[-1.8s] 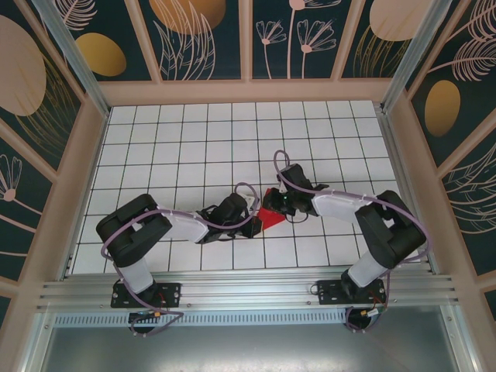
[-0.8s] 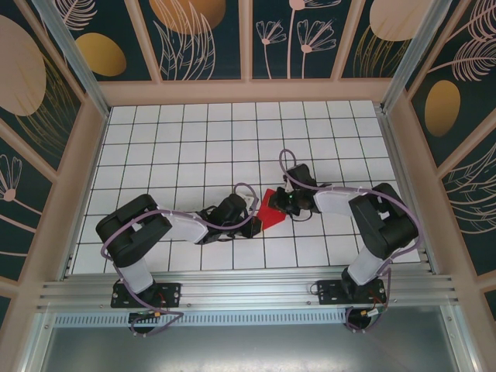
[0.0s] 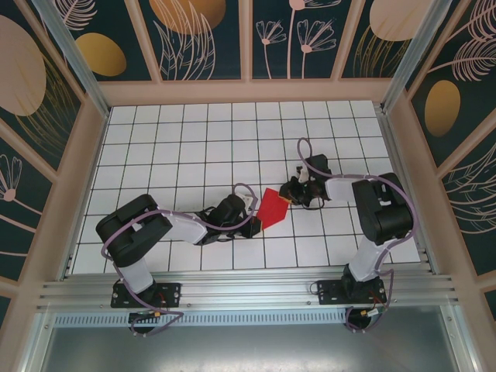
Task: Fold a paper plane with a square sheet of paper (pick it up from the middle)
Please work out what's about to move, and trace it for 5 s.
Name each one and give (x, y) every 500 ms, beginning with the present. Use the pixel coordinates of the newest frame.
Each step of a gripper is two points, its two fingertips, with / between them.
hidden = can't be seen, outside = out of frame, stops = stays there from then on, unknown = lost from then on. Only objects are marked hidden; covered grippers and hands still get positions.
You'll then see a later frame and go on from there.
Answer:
robot's left gripper: (260, 226)/(260, 226) (260, 226)/(260, 226) (260, 227)/(260, 227) (260, 227)/(260, 227) (260, 227)/(260, 227) (260, 227)/(260, 227) (265, 209)/(268, 209) (262, 211)/(264, 212) (260, 215)/(262, 215) stops
robot's right gripper: (280, 195)/(283, 197) (295, 184)/(298, 186) (271, 191)/(275, 193) (261, 198)/(265, 200) (262, 203)/(265, 205) (279, 191)/(283, 193) (283, 194)/(293, 199) (280, 208)/(291, 215) (276, 211)/(287, 218) stops

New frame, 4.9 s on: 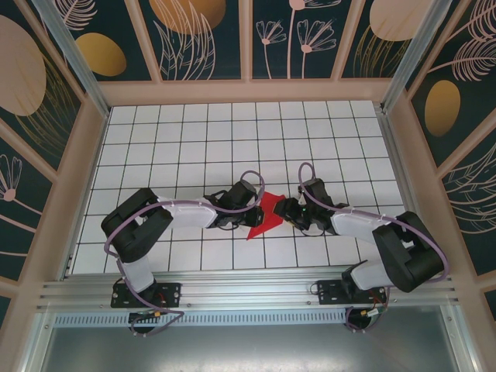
red folded paper: (268, 214) (268, 214) (269, 216) (270, 217) (270, 218) (271, 218) (271, 217) (272, 214) (277, 207) (285, 204) (272, 205)
robot's left gripper: (259, 217)/(261, 218) (260, 218)/(262, 218) (262, 220)/(264, 221) (264, 224)/(265, 224) (266, 226)/(267, 226) (268, 226)/(269, 226) (267, 226)/(269, 226) (265, 225)/(268, 225) (246, 207)/(251, 207) (216, 192)/(226, 191) (196, 195)/(205, 193)
robot's right gripper: (275, 211)/(286, 218) (275, 211)/(285, 218) (273, 209)/(282, 216) (273, 209)/(280, 213) (274, 210)/(279, 213) (273, 213)/(277, 216) (272, 214)/(275, 216) (274, 215)/(274, 216) (279, 197)/(280, 198) (288, 184)/(289, 184) (267, 202)/(271, 200)

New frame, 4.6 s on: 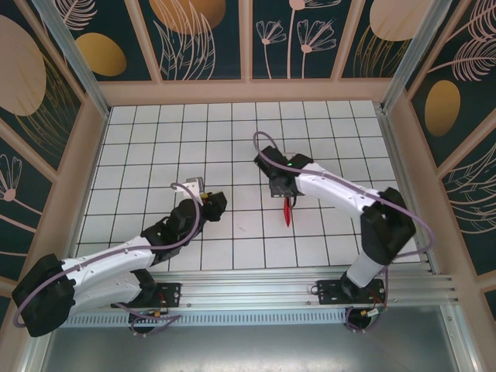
red folded paper: (287, 203) (269, 206) (261, 204) (260, 202) (265, 205) (268, 208) (270, 209) (270, 209) (270, 209) (270, 209) (267, 205)
robot's left gripper: (212, 194)/(222, 193) (193, 196)/(203, 193) (195, 202)/(205, 200) (210, 207)/(220, 205) (224, 207)/(235, 206) (241, 211)/(252, 210) (249, 215)/(261, 212) (255, 215)/(265, 212) (260, 213)/(268, 210) (265, 212)/(265, 212) (260, 208)/(260, 208)
robot's right gripper: (288, 187)/(289, 187) (261, 204)/(266, 202) (241, 203)/(260, 200) (259, 209)/(262, 209) (268, 210)/(270, 211) (276, 218)/(278, 218) (277, 218)/(279, 219) (277, 218)/(279, 219) (277, 218)/(279, 219) (277, 216)/(281, 217) (275, 211)/(278, 211)

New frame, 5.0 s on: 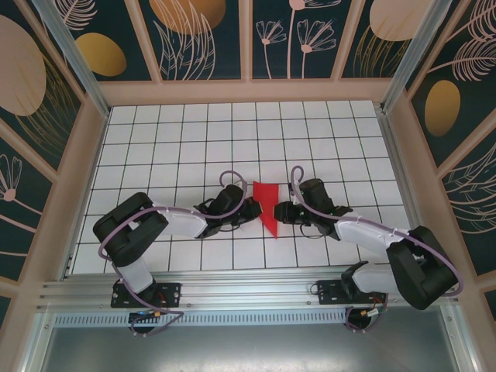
robot's left gripper: (260, 208)/(260, 208) (260, 210)/(260, 210) (255, 213)/(263, 211) (257, 206)/(262, 205) (262, 204)/(262, 204) (262, 204)/(262, 204) (262, 203)/(262, 203) (261, 204)/(262, 204) (251, 199)/(263, 195) (251, 198)/(259, 195) (259, 204)/(267, 200)
robot's right gripper: (275, 211)/(278, 212) (273, 219)/(276, 220) (273, 221)/(275, 221) (272, 221)/(274, 221) (272, 214)/(277, 213) (266, 220)/(276, 214) (264, 221)/(271, 215) (267, 218)/(268, 217) (271, 219)/(272, 219) stops

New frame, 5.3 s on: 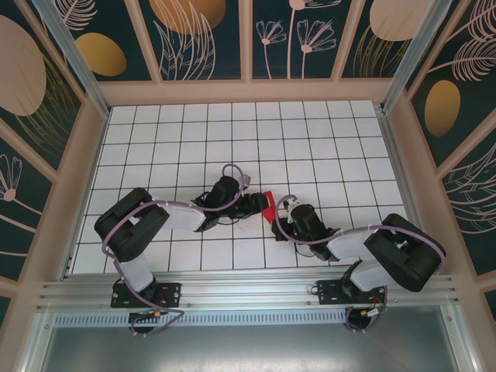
robot's left gripper: (261, 207)/(269, 203) (267, 207)/(275, 203) (268, 207)/(276, 203) (264, 201)/(272, 198) (259, 199)/(267, 196) (252, 193)/(260, 191) (249, 194)/(257, 192) (249, 194)/(258, 192) (258, 201)/(264, 199) (268, 207)/(275, 204) (271, 206)/(277, 203)

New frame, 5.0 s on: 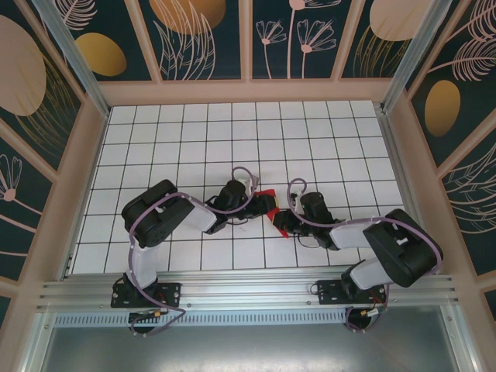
robot's left gripper: (271, 206)/(278, 203) (273, 206)/(279, 204) (273, 206)/(279, 204) (274, 206)/(281, 204) (274, 207)/(280, 204) (281, 216)/(287, 215) (284, 213)/(289, 211) stops
robot's right gripper: (273, 219)/(276, 220) (276, 222)/(279, 223) (279, 224)/(282, 225) (281, 227)/(281, 227) (282, 226)/(283, 226) (282, 226)/(283, 226) (282, 226)/(283, 226) (283, 226)/(286, 227) (286, 226)/(289, 228) (290, 229)/(292, 230) (286, 227)/(292, 230)

